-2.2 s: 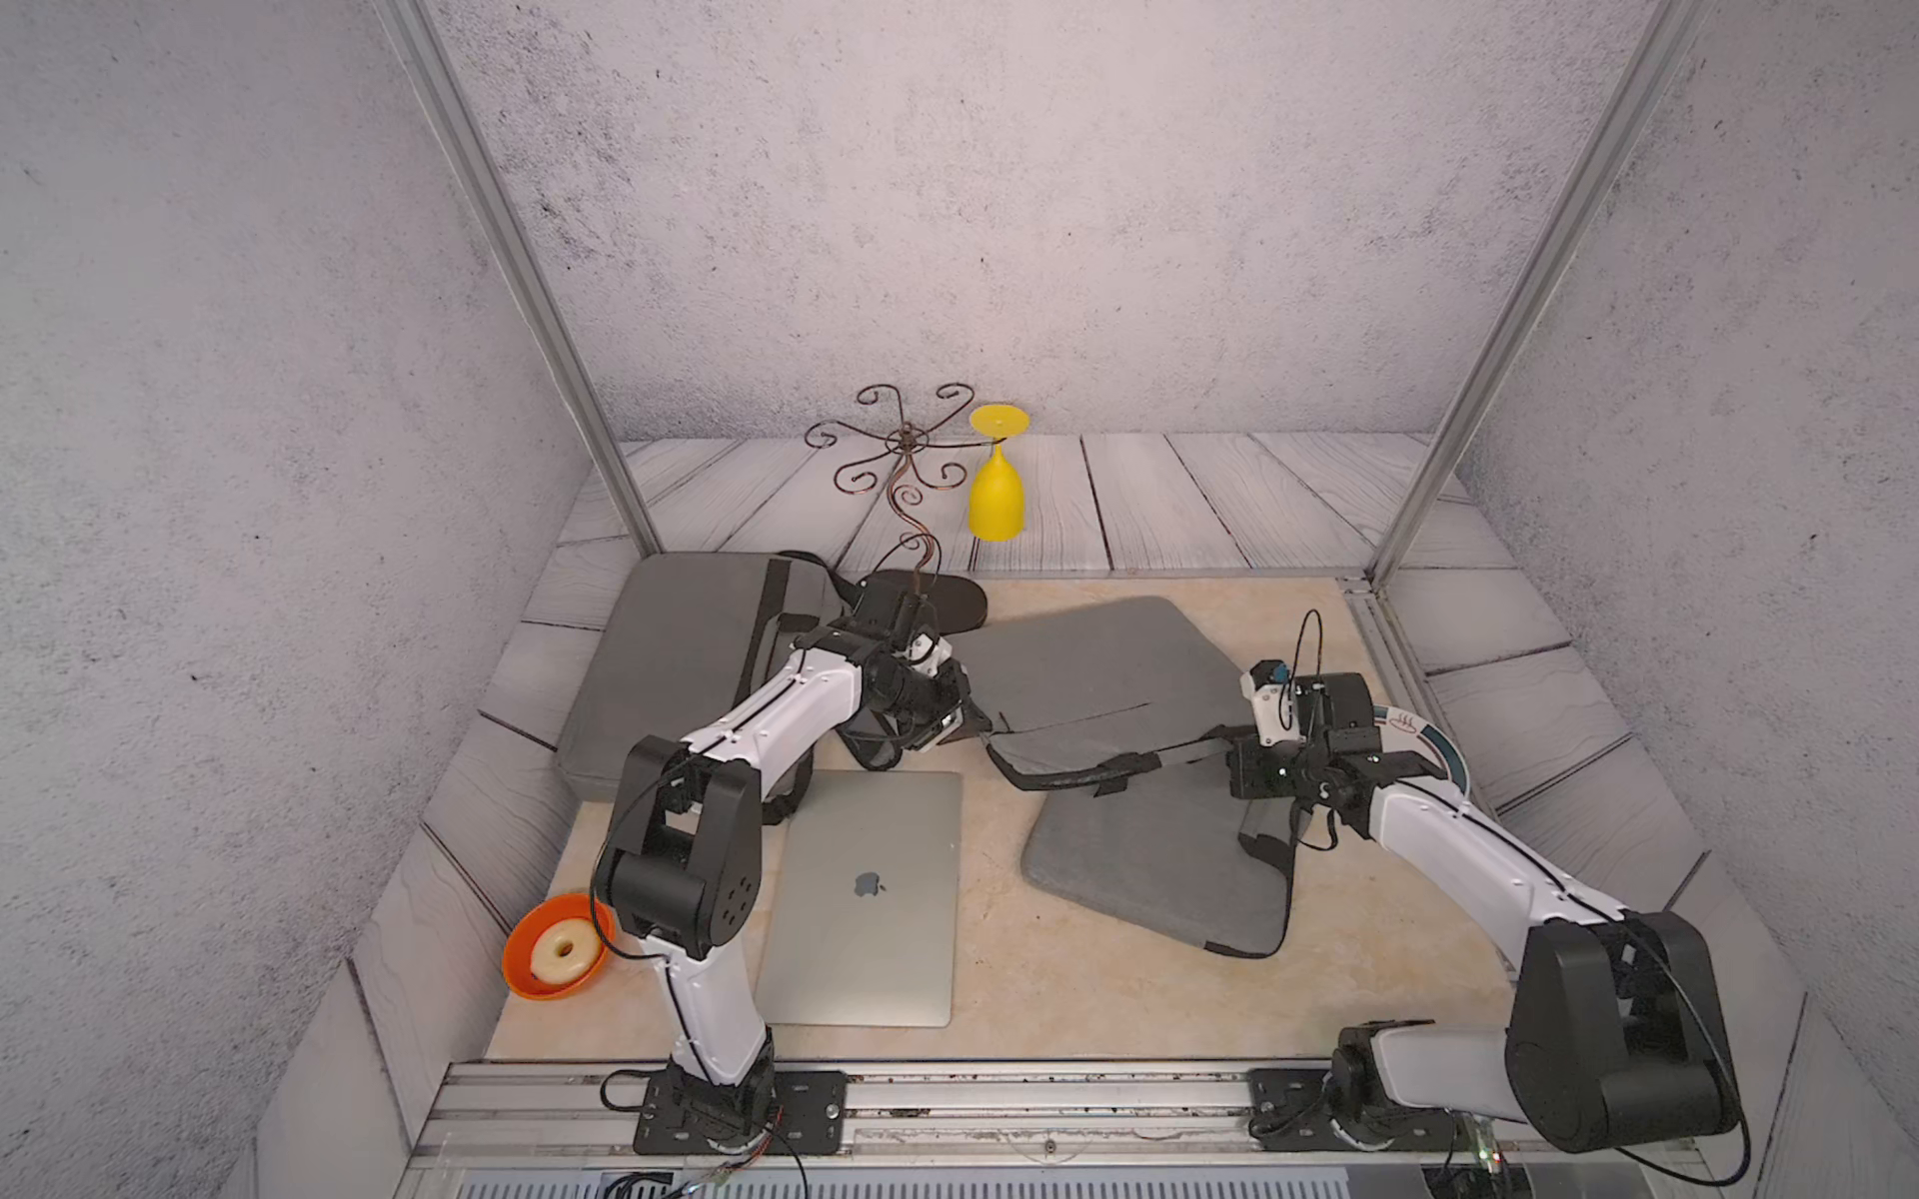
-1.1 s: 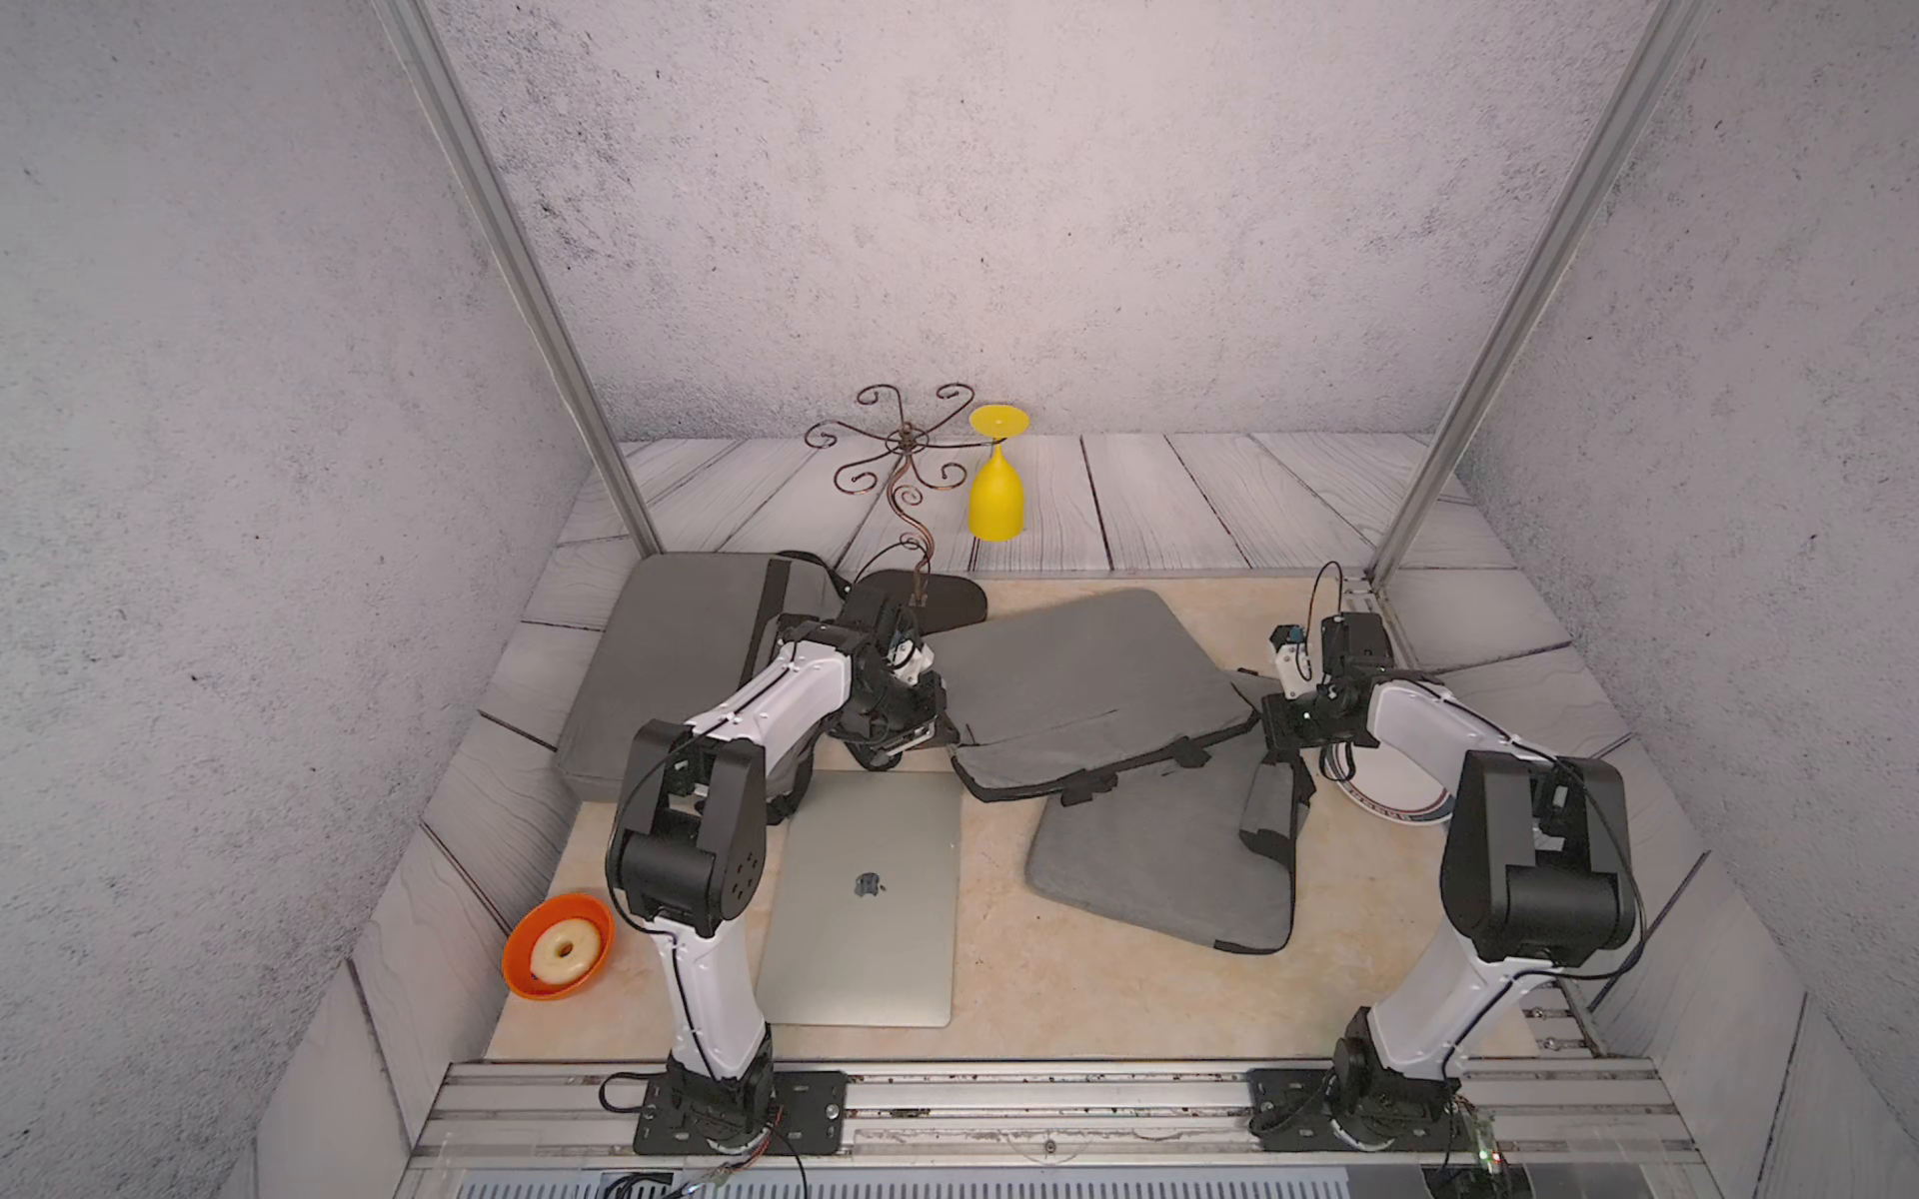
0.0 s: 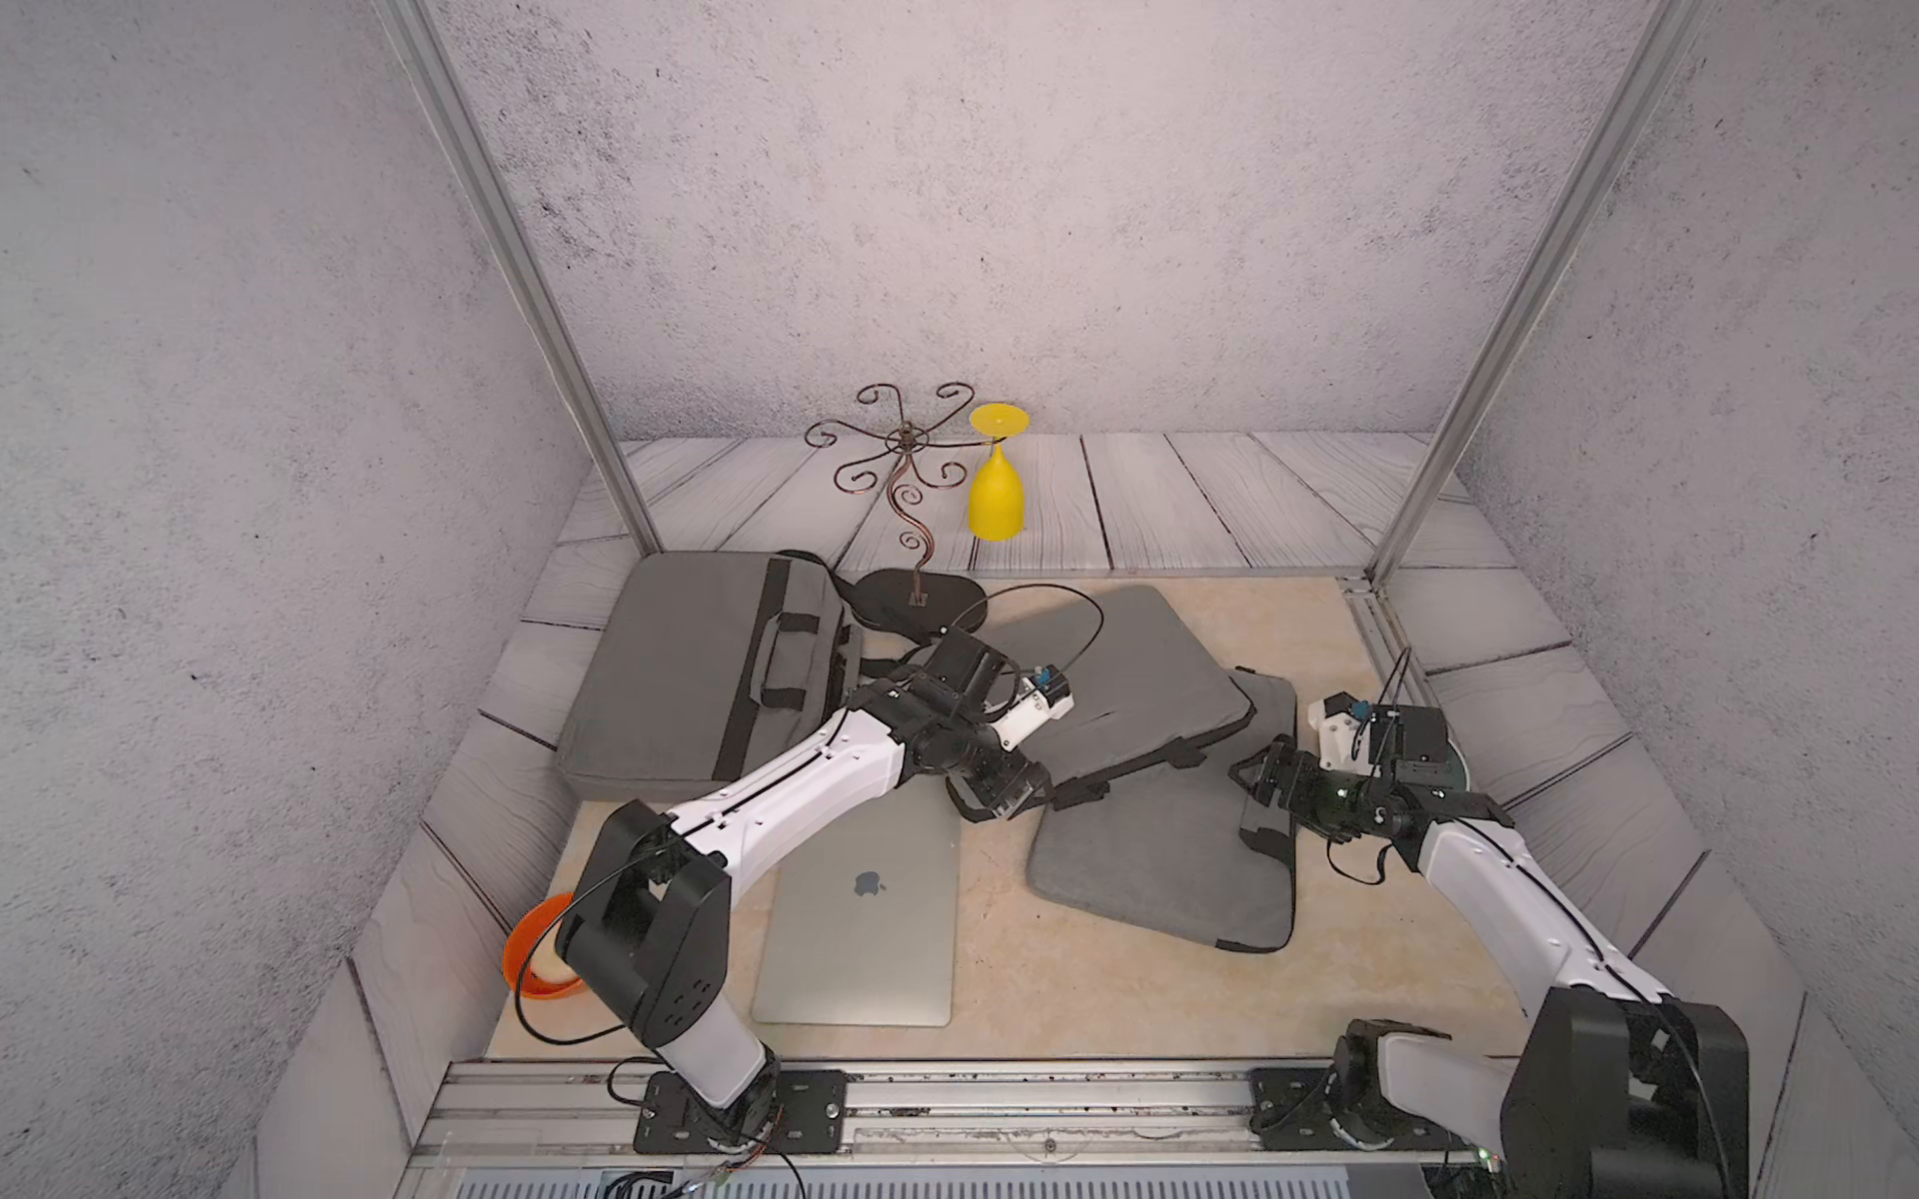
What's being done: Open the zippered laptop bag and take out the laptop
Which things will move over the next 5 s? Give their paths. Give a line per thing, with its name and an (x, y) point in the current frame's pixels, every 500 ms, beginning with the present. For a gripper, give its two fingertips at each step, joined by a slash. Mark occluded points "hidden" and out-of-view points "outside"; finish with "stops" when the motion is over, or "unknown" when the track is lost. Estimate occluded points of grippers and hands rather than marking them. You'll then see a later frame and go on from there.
gray zippered laptop bag: (1079, 692) (1079, 692) (1079, 692) (1082, 686) (1081, 683) (1065, 683) (1027, 683) (1009, 680) stops
gray laptop sleeve with handles: (1175, 806) (1175, 806) (1175, 806) (1175, 806) (1175, 806) (1172, 801) (1158, 776) (1163, 758) (1180, 741) (1201, 716) (1195, 692)
robot's left gripper: (1015, 754)/(1049, 795) (1046, 758)/(1066, 801) (1051, 768)/(1058, 782) (1068, 746)/(1069, 748) (1064, 681)/(1066, 682) (1057, 677)/(1060, 679) (1040, 669)/(1042, 671) (1015, 651)/(1017, 653) (996, 642)/(998, 643) (993, 634)/(995, 634) (1007, 640)/(1009, 641)
robot's right gripper: (1231, 772)/(1278, 799) (1198, 802)/(1241, 830) (1196, 826)/(1243, 854) (1188, 858)/(1241, 886) (1230, 907)/(1299, 945) (1240, 893)/(1286, 918) (1287, 845)/(1290, 847) (1309, 811)/(1312, 813) (1329, 772)/(1332, 774) (1344, 758)/(1346, 760) (1313, 724)/(1322, 733)

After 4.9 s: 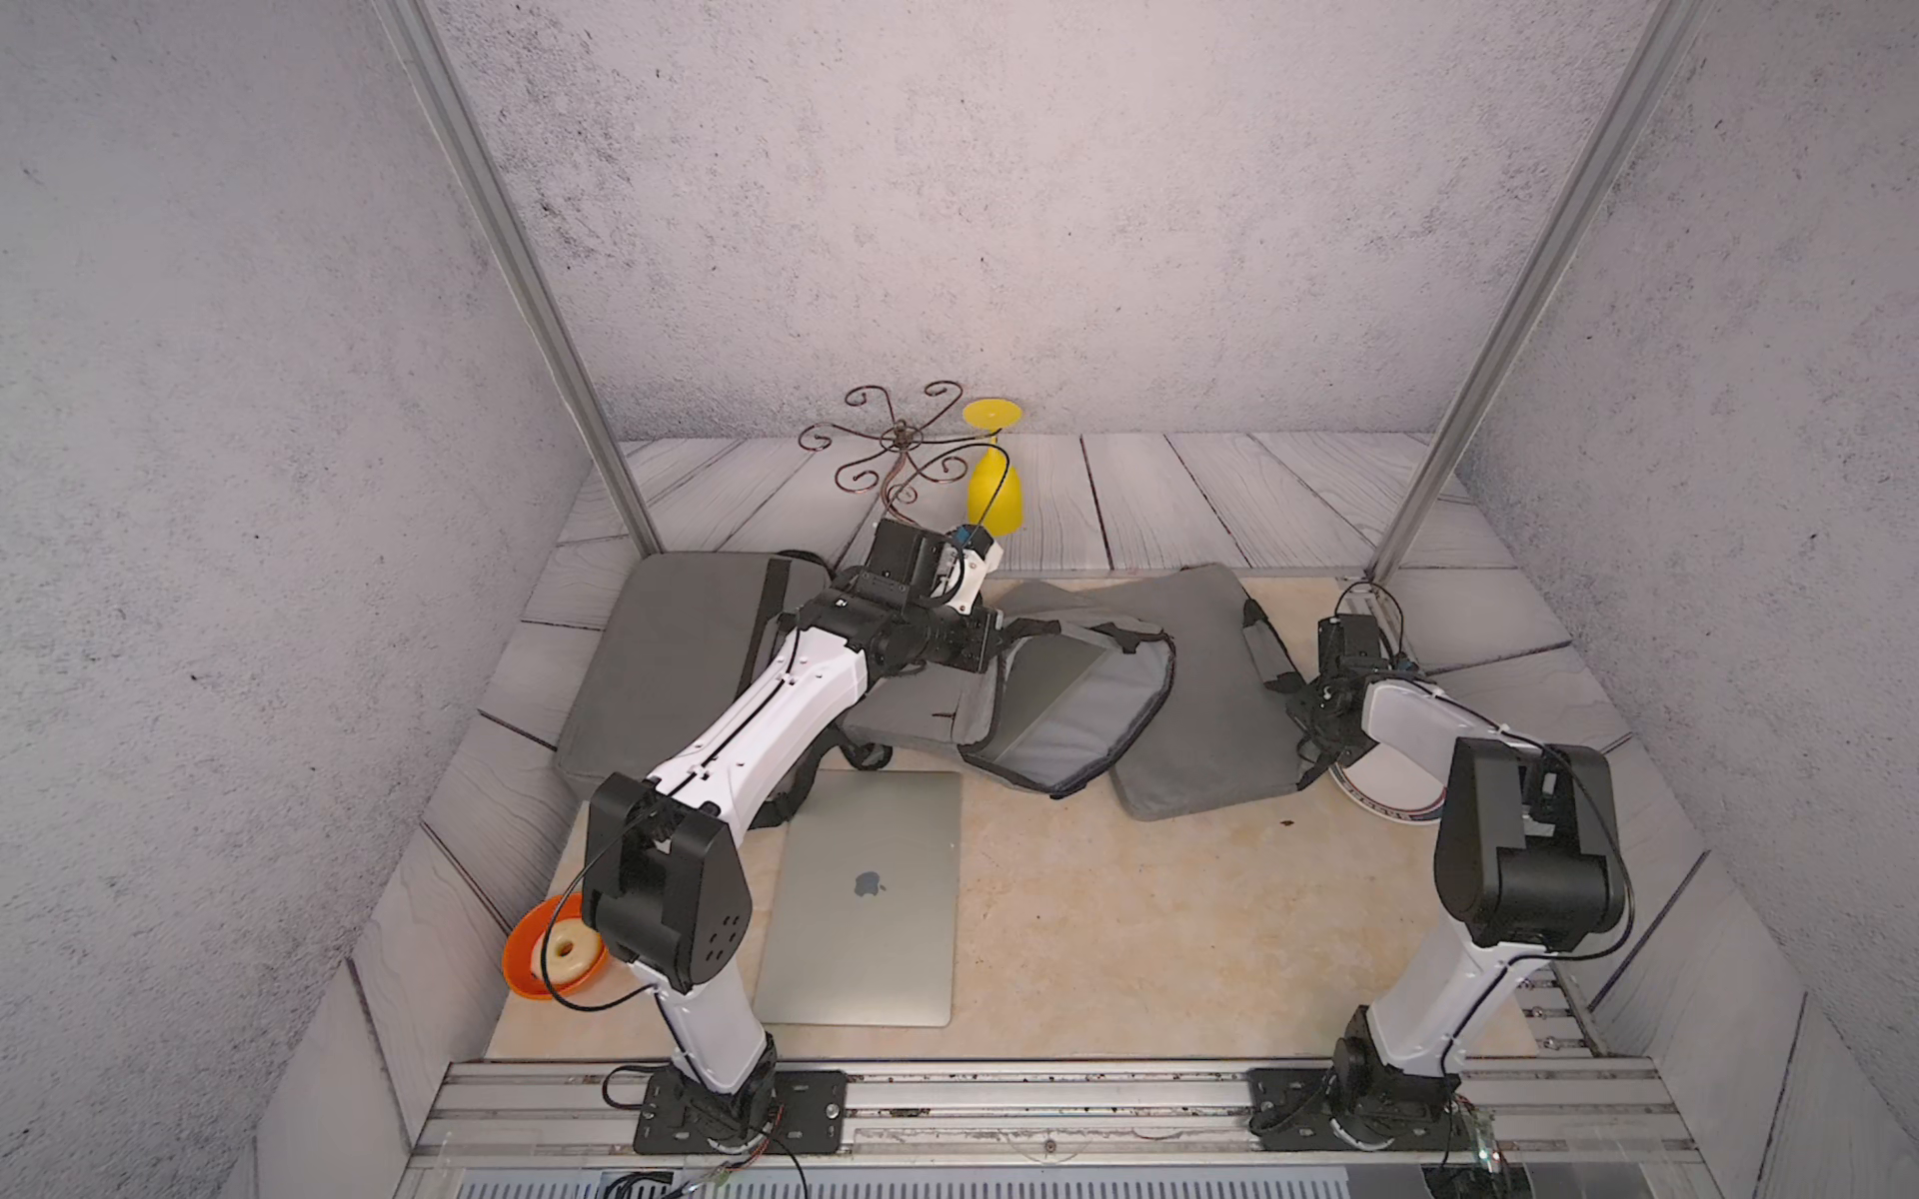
silver laptop: (993, 680) (995, 680) (996, 680) (994, 680) (988, 680) (987, 680) (987, 680) (987, 681) (1009, 691) (1085, 703) (1154, 711)
robot's left gripper: (1004, 640)/(1007, 640) (1012, 644)/(1015, 645) (1017, 650)/(1019, 651) (1017, 657)/(1019, 657) (1015, 660)/(1017, 660) (1020, 660)/(1023, 661) (1026, 659)/(1028, 659) (1032, 664)/(1034, 664) (1033, 684)/(1035, 684) stops
robot's right gripper: (1318, 727)/(1322, 731) (1283, 704)/(1329, 735) (1144, 705)/(1177, 741) (1077, 685)/(1100, 719) (1076, 688)/(1101, 719) (1078, 700)/(1101, 733) (1033, 684)/(1052, 716) (1019, 688)/(1023, 696) (1037, 698)/(1040, 704) (1105, 723)/(1107, 730) (1216, 728)/(1219, 735)

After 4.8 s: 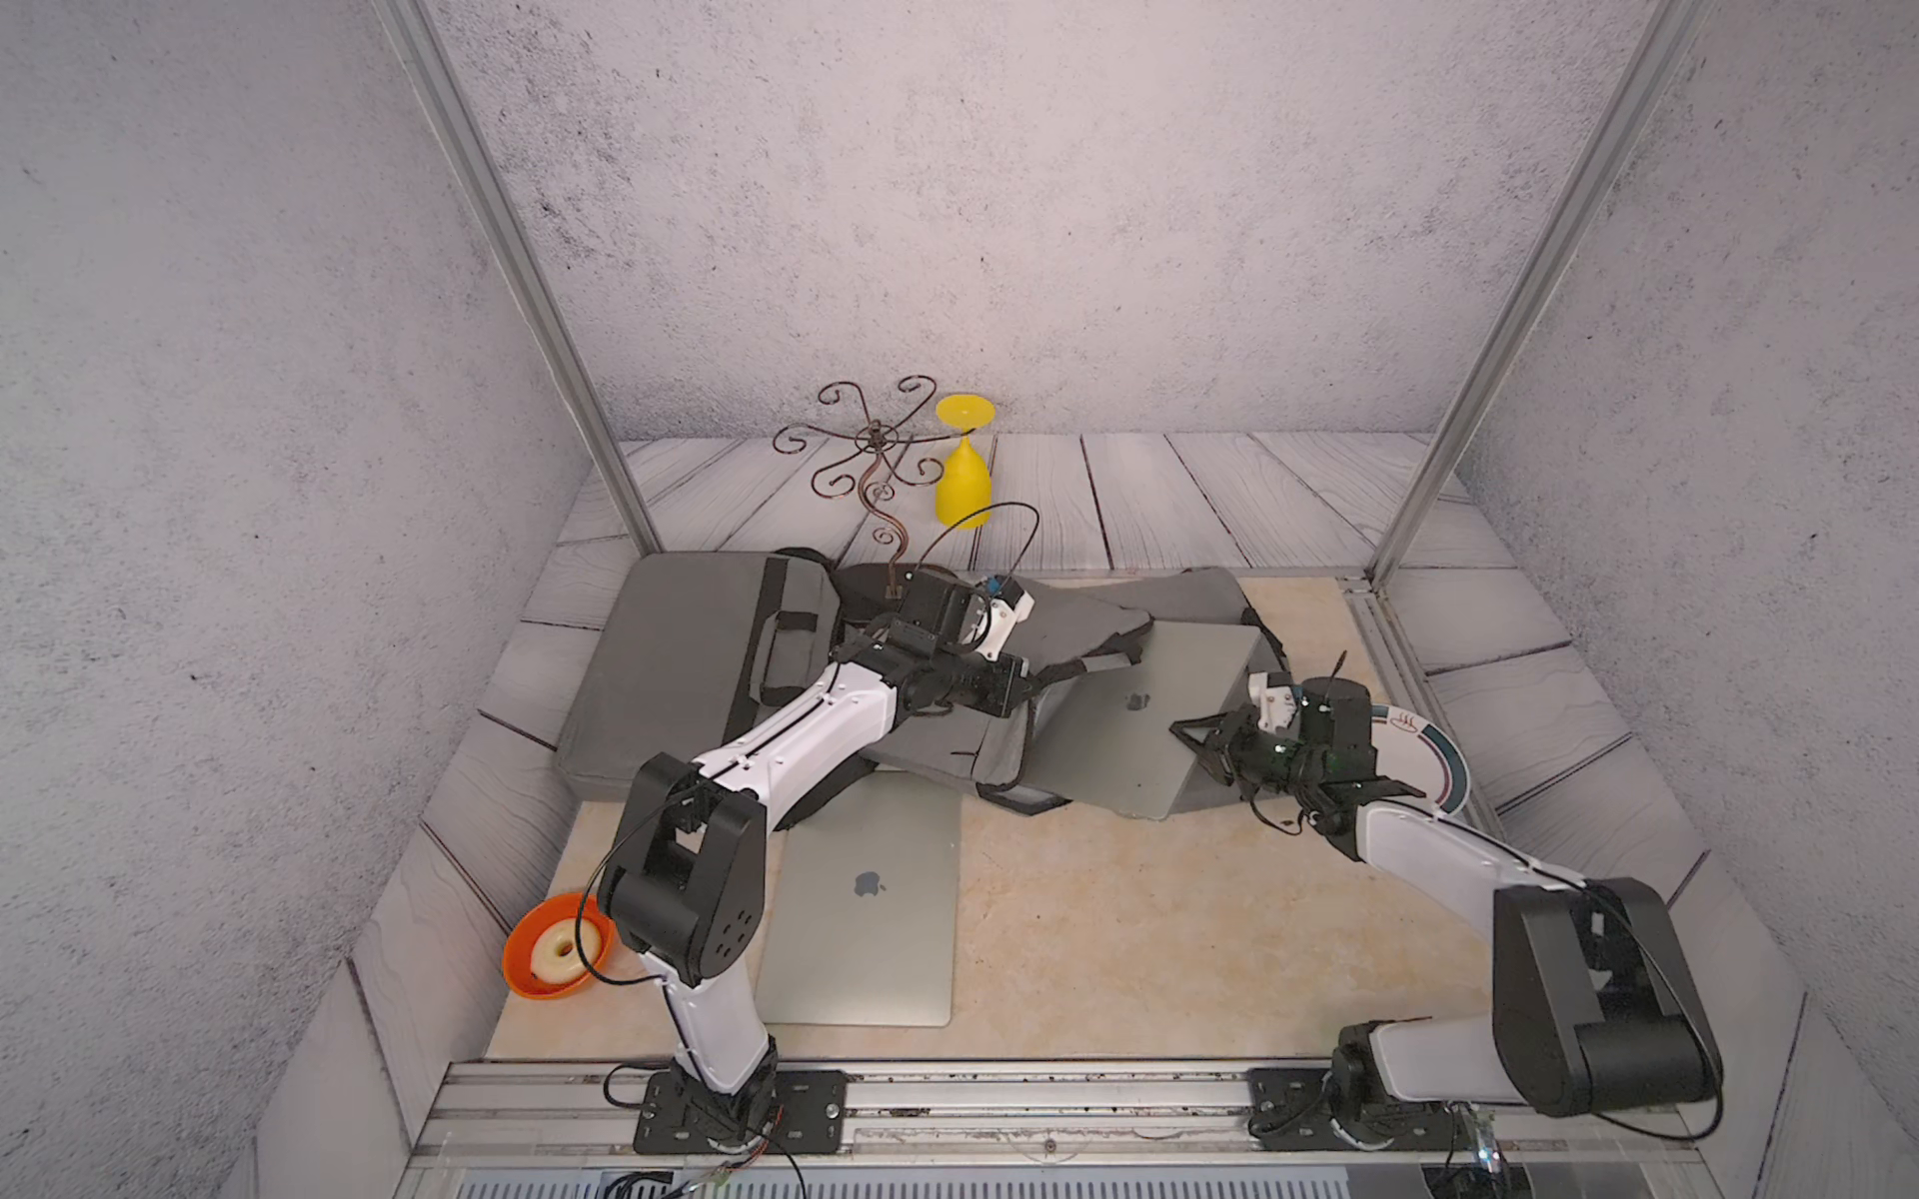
gray zippered laptop bag: (993, 689) (1001, 696) (1009, 701) (1011, 701) (1008, 701) (979, 678) (929, 678) (838, 715) (735, 700) (681, 673) (682, 667)
silver laptop: (1136, 710) (1188, 712) (1227, 721) (1202, 755) (1188, 766) (1177, 771) (1167, 769) (1151, 764) (1119, 770) (1088, 797) (1072, 836)
robot's left gripper: (1035, 686)/(1037, 687) (1042, 717)/(1053, 720) (998, 731)/(1041, 735) (948, 809)/(994, 786) (955, 821)/(991, 797) (973, 748)/(977, 747) (921, 770)/(924, 768) (837, 822)/(841, 820) (759, 804)/(762, 800) (726, 765)/(728, 762) (704, 762)/(713, 750)
robot's right gripper: (1175, 727)/(1178, 733) (1278, 723)/(1283, 730) (1268, 735)/(1272, 742) (1246, 774)/(1248, 780) (1237, 778)/(1240, 784) (1226, 788)/(1229, 794) (1222, 782)/(1225, 788) (1203, 774)/(1206, 780) (1170, 779)/(1173, 784) (1142, 799)/(1144, 803) (1117, 867)/(1121, 871)

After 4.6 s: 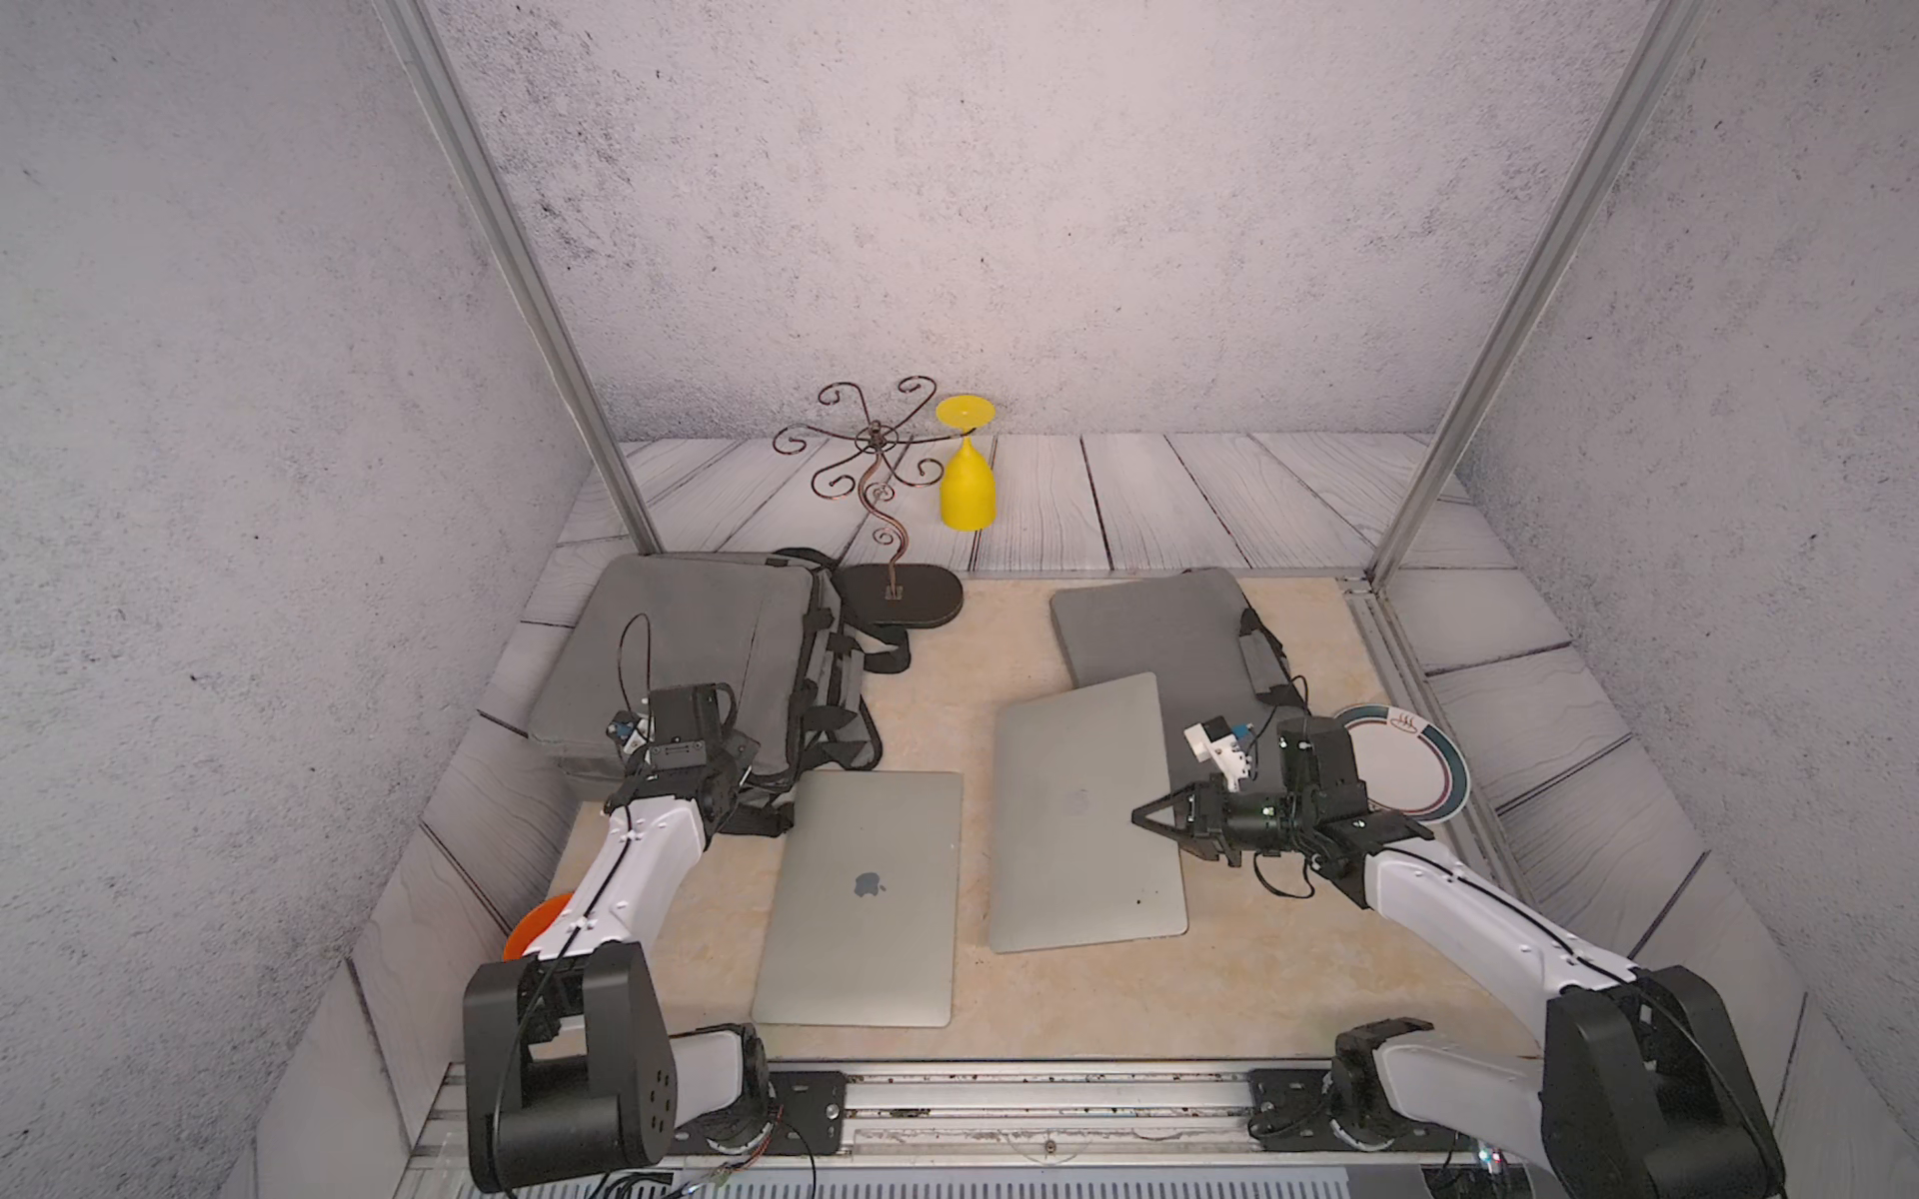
gray laptop sleeve with handles: (1184, 692) (1184, 692) (1184, 692) (1184, 692) (1184, 692) (1184, 692) (1184, 692) (1196, 683) (1213, 673) stops
silver laptop: (1083, 812) (1069, 845) (1055, 877) (1050, 890) (1055, 892) (1068, 899) (1073, 902) (1076, 902) (1070, 897) (1059, 887) (1052, 884)
white plate with green rim: (1394, 764) (1394, 764) (1394, 764) (1394, 764) (1394, 764) (1394, 764) (1394, 764) (1412, 761) (1431, 762) stops
robot's left gripper: (721, 763)/(723, 760) (701, 765)/(716, 745) (720, 771)/(753, 736) (798, 760)/(832, 727) (928, 765)/(964, 741) (1026, 740)/(1061, 721) (1083, 744)/(1109, 730) (1114, 739)/(1129, 730) (1138, 716)/(1145, 711) (1111, 717)/(1134, 705) (1109, 648)/(1138, 638)
robot's right gripper: (1133, 816)/(1137, 821) (1112, 878)/(1116, 883) (1101, 896)/(1104, 900) (1098, 893)/(1102, 897) (1105, 899)/(1109, 903) (1119, 905)/(1124, 909) (1124, 907)/(1128, 910) (1125, 906)/(1130, 910) (1123, 903)/(1127, 907) (1110, 891)/(1114, 894) (1108, 891)/(1112, 895)

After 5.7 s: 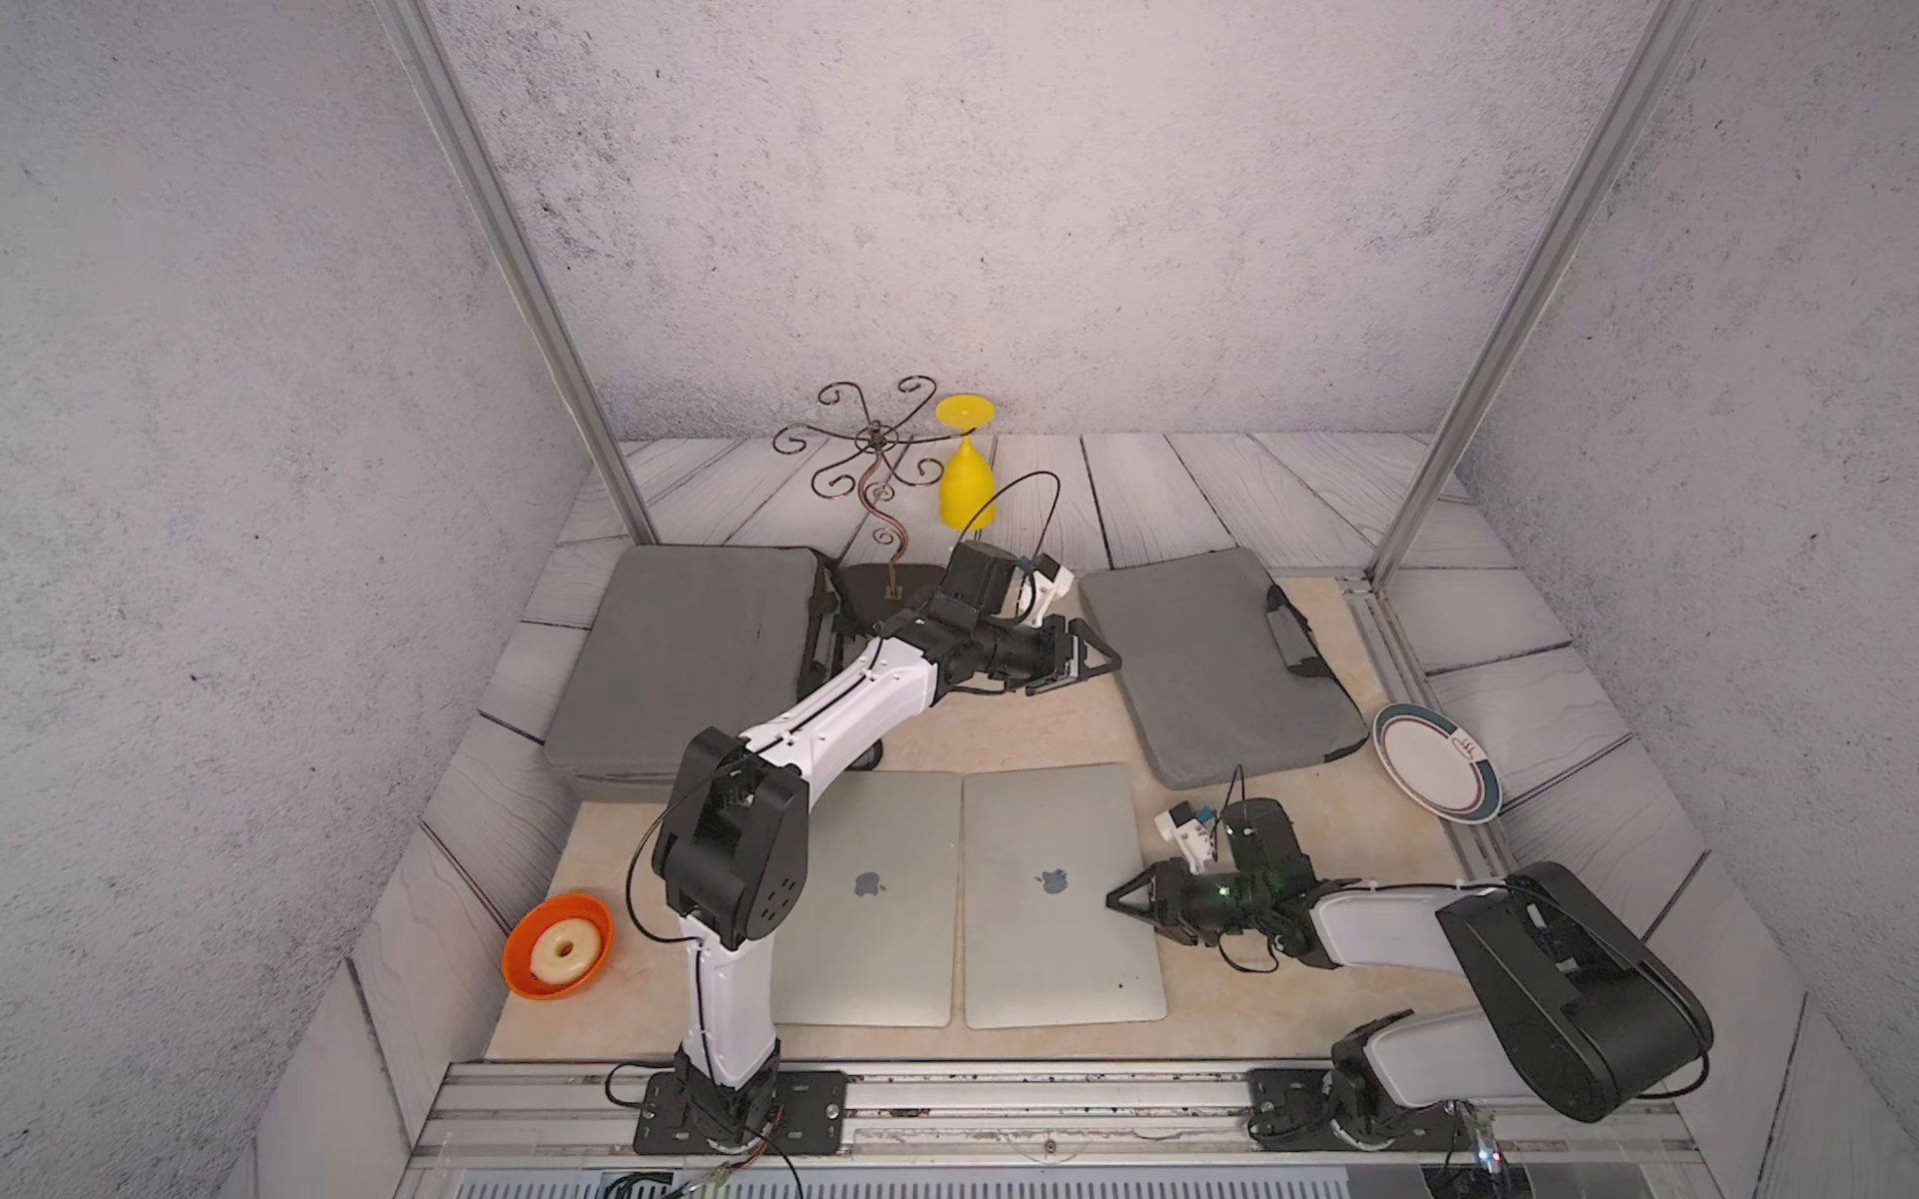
gray laptop sleeve with handles: (1220, 665) (1220, 665) (1220, 665) (1220, 665) (1220, 665) (1220, 665) (1205, 664) (1186, 663) (1171, 662) stops
robot's left gripper: (1090, 673)/(1120, 662) (1080, 680)/(1110, 669) (1076, 685)/(1106, 674) (1071, 685)/(1101, 674) (1051, 716)/(1085, 702) (1097, 757)/(1133, 740) (1102, 760)/(1137, 742) (1094, 755)/(1129, 736) (1074, 756)/(1110, 736) (1056, 757)/(1093, 736) (1067, 771)/(1099, 753)
robot's right gripper: (1108, 902)/(1123, 914) (1105, 910)/(1130, 921) (1110, 943)/(1141, 949) (1111, 936)/(1151, 941) (1202, 803)/(1265, 826) (1235, 755)/(1281, 798) (1211, 738)/(1245, 776) (1190, 747)/(1197, 754) (1147, 751)/(1159, 764) (1161, 740)/(1197, 768) (1247, 702)/(1304, 719)

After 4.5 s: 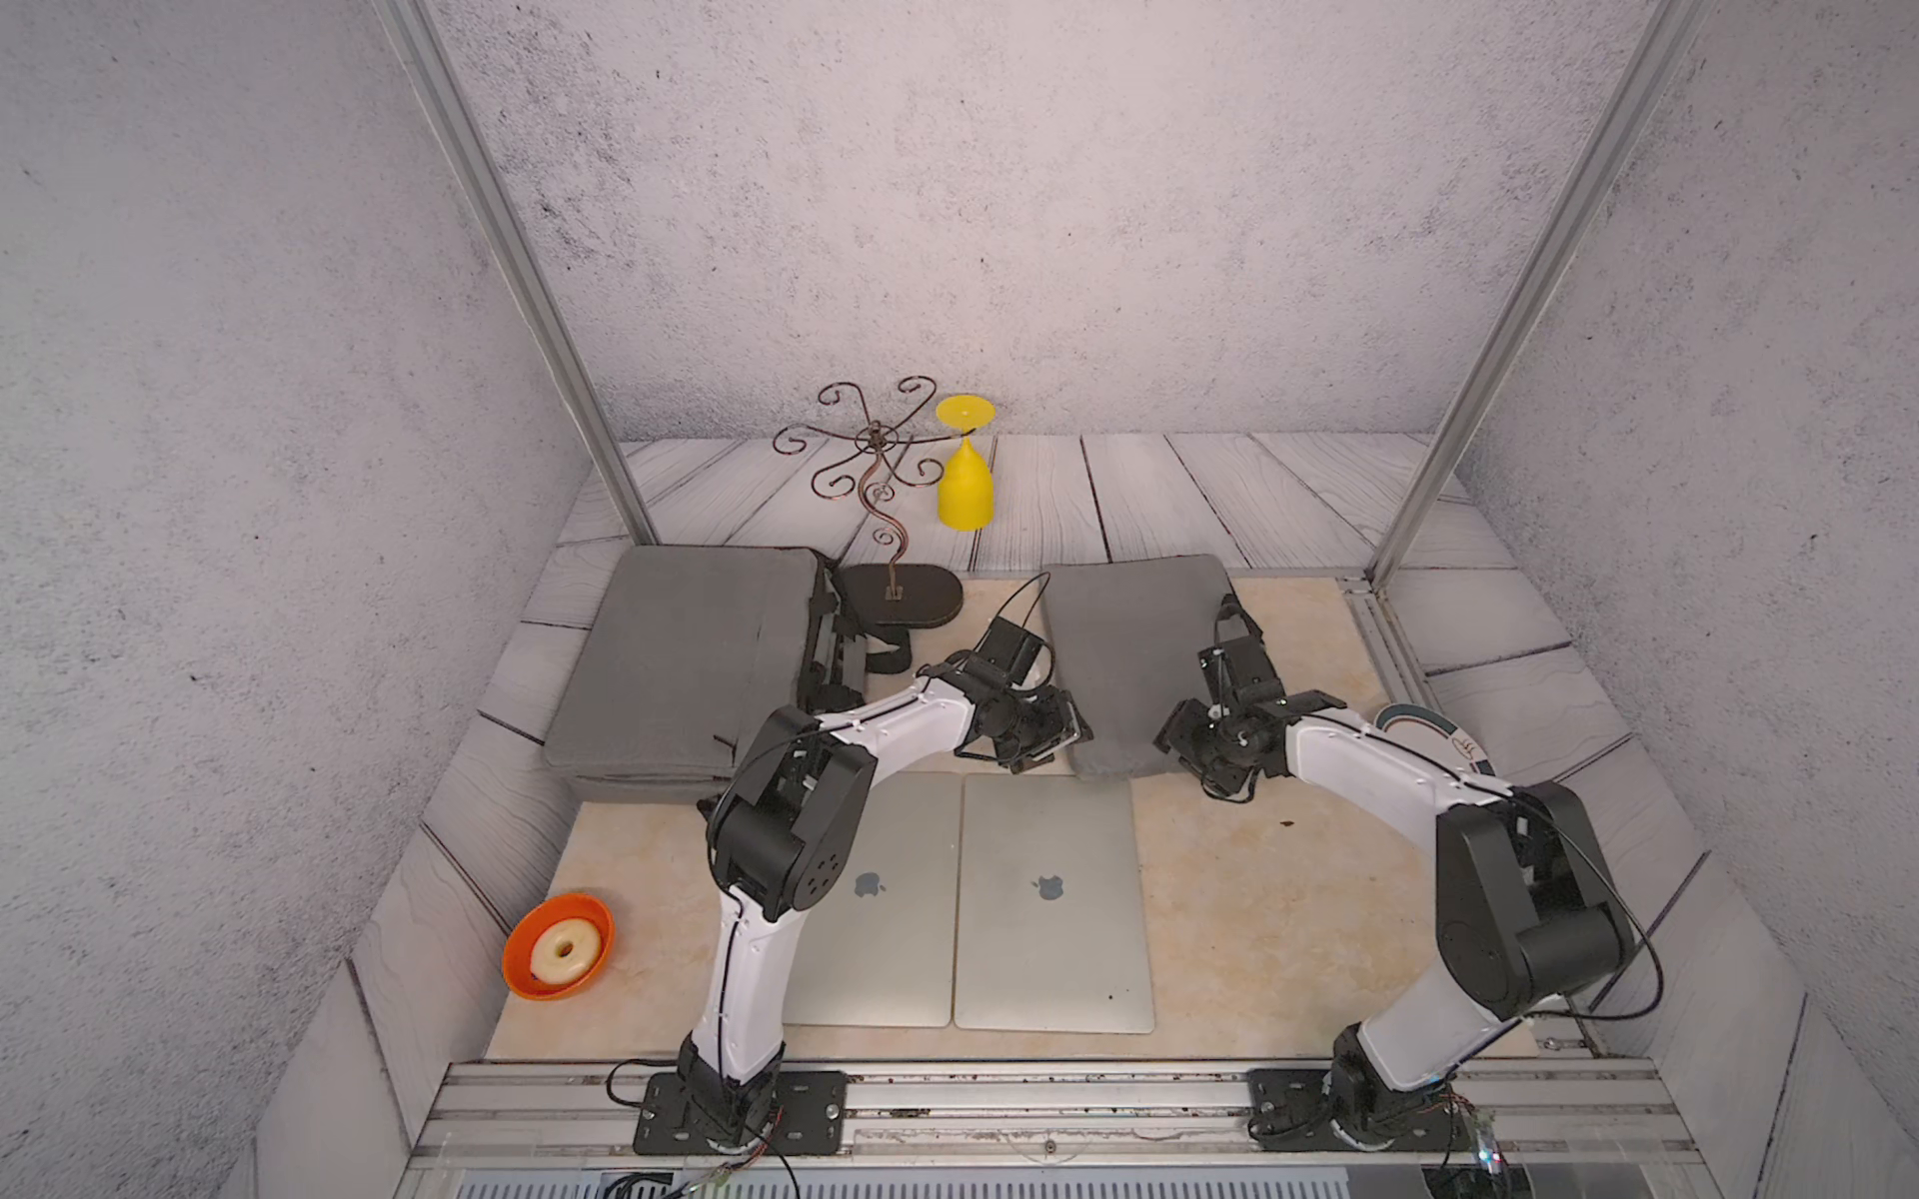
gray laptop sleeve with handles: (1160, 662) (1159, 662) (1158, 662) (1148, 665) (1147, 680) (1143, 686) (1121, 677) stops
robot's left gripper: (1056, 757)/(1093, 736) (1067, 771)/(1099, 753) (1087, 764)/(1091, 762) (1053, 741)/(1057, 740) (1008, 694)/(1011, 693) (987, 664)/(1020, 656) (967, 645)/(1007, 638) (997, 768)/(1037, 747) (1050, 809)/(1088, 783) (1066, 802)/(1084, 791) (1051, 775)/(1054, 774)
robot's right gripper: (1161, 740)/(1197, 768) (1247, 702)/(1304, 719) (1243, 706)/(1286, 715) (1245, 725)/(1248, 726) (1191, 772)/(1193, 773) (1151, 778)/(1154, 781) (1091, 729)/(1102, 740) (1178, 679)/(1230, 697) (1245, 670)/(1298, 676) (1239, 676)/(1282, 682) (1252, 683)/(1268, 687)

